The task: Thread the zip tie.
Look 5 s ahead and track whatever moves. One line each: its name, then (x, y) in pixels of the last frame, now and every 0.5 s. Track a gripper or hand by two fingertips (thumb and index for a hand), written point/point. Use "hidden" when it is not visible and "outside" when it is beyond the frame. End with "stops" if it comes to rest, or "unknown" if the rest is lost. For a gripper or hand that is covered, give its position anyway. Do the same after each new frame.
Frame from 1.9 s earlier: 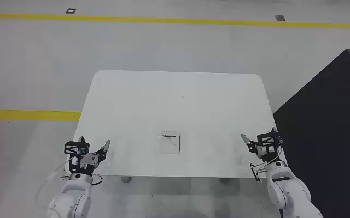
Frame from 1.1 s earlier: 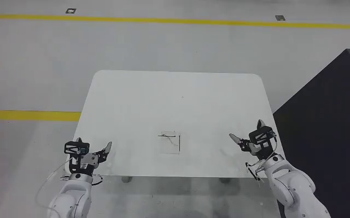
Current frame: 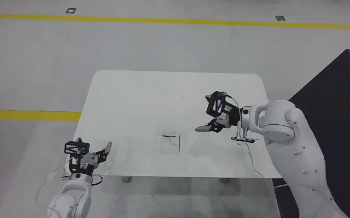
robot's right gripper: (197, 132)/(207, 99) (179, 123)/(183, 93) (179, 123)/(183, 93) (166, 139)/(164, 107) (164, 148)/(162, 121) (170, 149)/(165, 120) (172, 146)/(170, 133) (171, 145)/(169, 135) (168, 143)/(167, 134) (167, 143)/(166, 134) (166, 139)/(166, 139)

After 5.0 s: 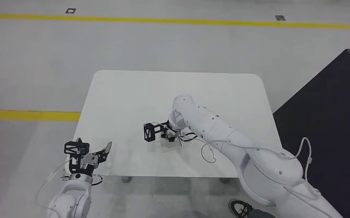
black zip tie: hidden hidden hidden (132, 135) (136, 136) (166, 119) (168, 116) (139, 131) (148, 136) (163, 147) (162, 115)
robot's right gripper: (166, 139)/(166, 139) (150, 136)/(150, 136) (149, 140)/(148, 139) (131, 136)/(131, 136) (129, 142)/(129, 141) (182, 109)/(181, 109) (183, 106)/(183, 106) (132, 130)/(132, 131) (148, 127)/(147, 128) (160, 156)/(159, 156) (168, 98)/(168, 98)

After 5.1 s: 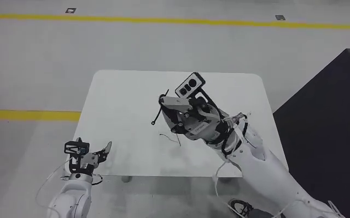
black zip tie: (161, 107) (166, 111) (172, 116) (177, 120) (176, 111) (238, 92) stops
robot's left gripper: (79, 139)/(114, 143) (79, 139)/(114, 143) (79, 139)/(114, 143) (79, 139)/(114, 143) (79, 139)/(114, 143) (78, 139)/(114, 143) (115, 132)/(149, 146) (138, 134)/(168, 155) (161, 121)/(188, 146) (182, 102)/(199, 131) (175, 94)/(195, 121)
robot's right gripper: (160, 100)/(160, 101) (148, 139)/(148, 139) (152, 137)/(151, 137) (174, 115)/(174, 115) (174, 106)/(174, 106) (238, 88)/(237, 88) stops

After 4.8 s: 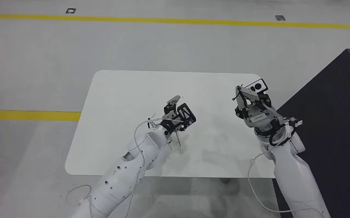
robot's left gripper: (175, 94)/(195, 121) (177, 100)/(189, 128) (173, 110)/(181, 139) (178, 122)/(179, 139) (173, 125)/(175, 141) (172, 130)/(173, 145) (171, 129)/(171, 143) (173, 133)/(173, 142) (173, 139)/(173, 140) (172, 133)/(172, 137) (170, 132)/(170, 138)

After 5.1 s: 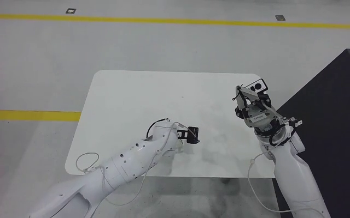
black zip tie: (238, 92) (238, 92) (238, 92) (238, 92) (238, 92) (238, 92) (238, 92) (238, 91) (236, 91) (227, 90) (220, 91)
black backpack: hidden hidden hidden hidden (33, 142) (76, 80) (136, 49) (199, 31) (253, 23) (306, 18) hidden
human hand: outside outside outside outside outside (80, 40)/(77, 42) (139, 19)/(136, 21) outside outside outside outside
robot's left gripper: (171, 131)/(170, 139) (170, 133)/(169, 141) (170, 132)/(169, 140) (169, 135)/(168, 139) (169, 138)/(169, 138) (175, 135)/(175, 136) (162, 120)/(162, 121) (168, 121)/(168, 121) (145, 111)/(145, 112) (148, 108)/(148, 108) (140, 105)/(140, 105)
robot's right gripper: (238, 88)/(237, 88) (238, 88)/(237, 88) (238, 88)/(237, 88) (238, 88)/(237, 88) (238, 88)/(237, 88) (238, 88)/(237, 88) (238, 88)/(237, 88) (238, 88)/(237, 88) (233, 89)/(233, 89) (223, 90)/(223, 90) (221, 88)/(221, 88)

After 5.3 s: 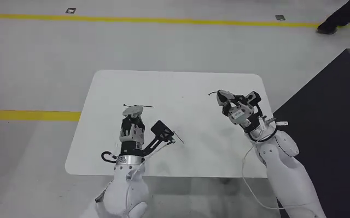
black zip tie: (219, 92) (211, 98) (203, 104) (196, 109) (194, 111) (192, 113) (190, 115) (189, 115) (189, 112) (192, 110) (197, 108)
thin curved black zip tie: (138, 106) (149, 107) (160, 108) (169, 110) (170, 112) (171, 115) (171, 116) (171, 118) (168, 118) (166, 115) (165, 110)
robot's left gripper: (136, 105)/(136, 105) (151, 101)/(151, 101) (166, 102)/(166, 102) (170, 108)/(170, 108) (170, 110)/(170, 111) (172, 114)/(172, 114) (171, 116)/(171, 116) (171, 116)/(170, 116) (174, 119)/(174, 119) (164, 113)/(164, 113) (165, 108)/(165, 109)
robot's right gripper: (218, 90)/(218, 90) (197, 102)/(197, 102) (194, 106)/(194, 106) (195, 107)/(195, 107) (194, 107)/(194, 108) (190, 112)/(190, 112) (189, 113)/(189, 113) (189, 114)/(189, 114) (185, 111)/(185, 111) (189, 114)/(189, 114) (197, 106)/(197, 106)

